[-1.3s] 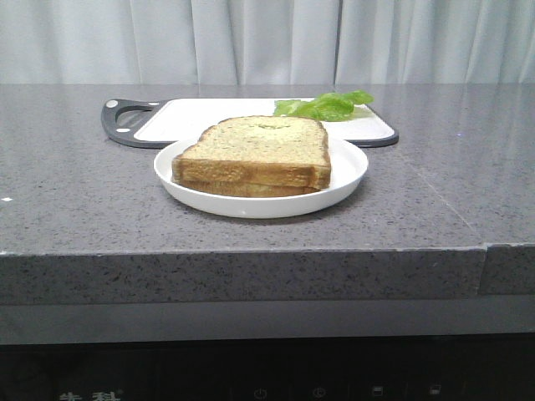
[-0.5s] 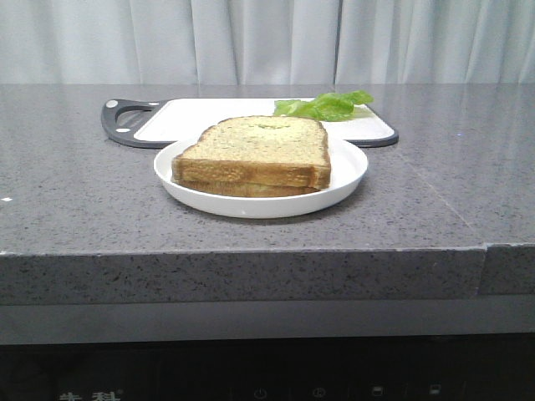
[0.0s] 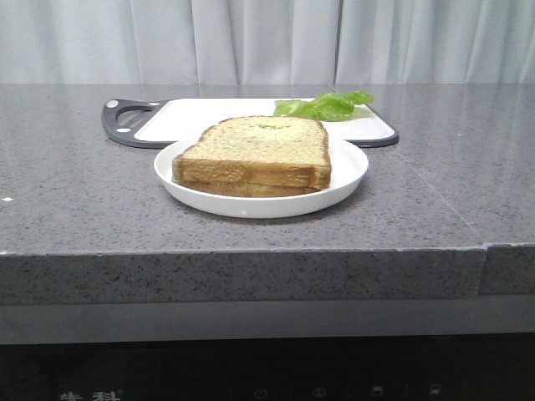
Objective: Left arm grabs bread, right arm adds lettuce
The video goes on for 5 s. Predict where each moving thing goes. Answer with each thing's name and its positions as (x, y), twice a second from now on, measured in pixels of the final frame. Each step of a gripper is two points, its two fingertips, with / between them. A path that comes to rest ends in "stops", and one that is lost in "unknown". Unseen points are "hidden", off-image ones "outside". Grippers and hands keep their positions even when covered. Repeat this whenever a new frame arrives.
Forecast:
toasted bread slice: (255, 152) (255, 152) (255, 152) (255, 152) (255, 152) (255, 152) (255, 152) (258, 153) (254, 152) (252, 149) (235, 81)
robot's left gripper: outside outside outside outside outside outside (131, 39)/(195, 23) (184, 118)/(243, 110) (209, 116)/(228, 112) (215, 108)/(218, 108) outside

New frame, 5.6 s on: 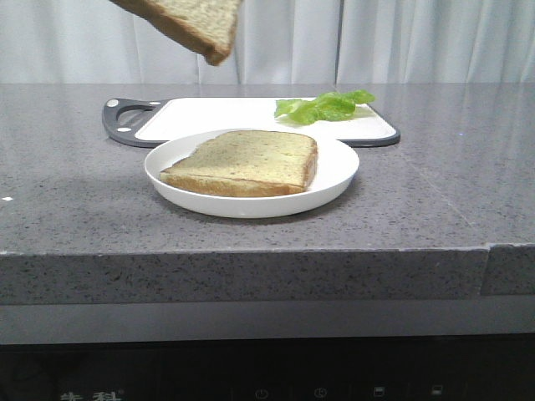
toasted bread slice: (180, 7) (18, 5) (12, 3) stops
green lettuce leaf: (323, 107) (323, 107) (323, 107) (323, 107) (323, 107) (318, 109) (304, 56) (290, 41) (275, 95) (269, 130) (268, 147)
robot's right gripper: outside outside (503, 11)/outside (361, 74)/(397, 59) (321, 102)/(353, 91) (332, 104)/(338, 103) (333, 48)/(338, 47) (300, 44)/(305, 43) (293, 113)/(297, 112) (274, 113)/(306, 105) outside

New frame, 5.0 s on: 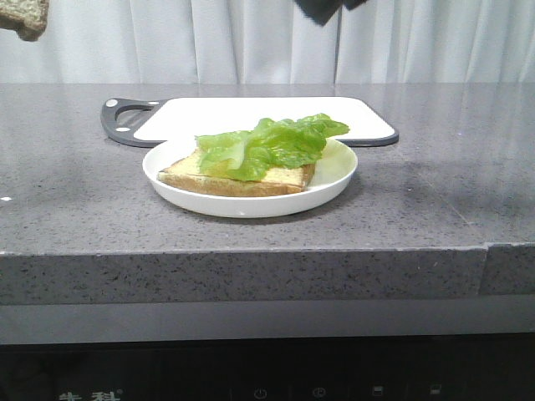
toasted bread slice: (10, 5) (29, 17) (111, 50) (217, 94) (275, 119) (271, 121) (266, 123) stops
robot's left gripper: outside outside outside (235, 24)/(236, 22) (218, 52)/(222, 45) (186, 62)/(211, 25) outside outside stops

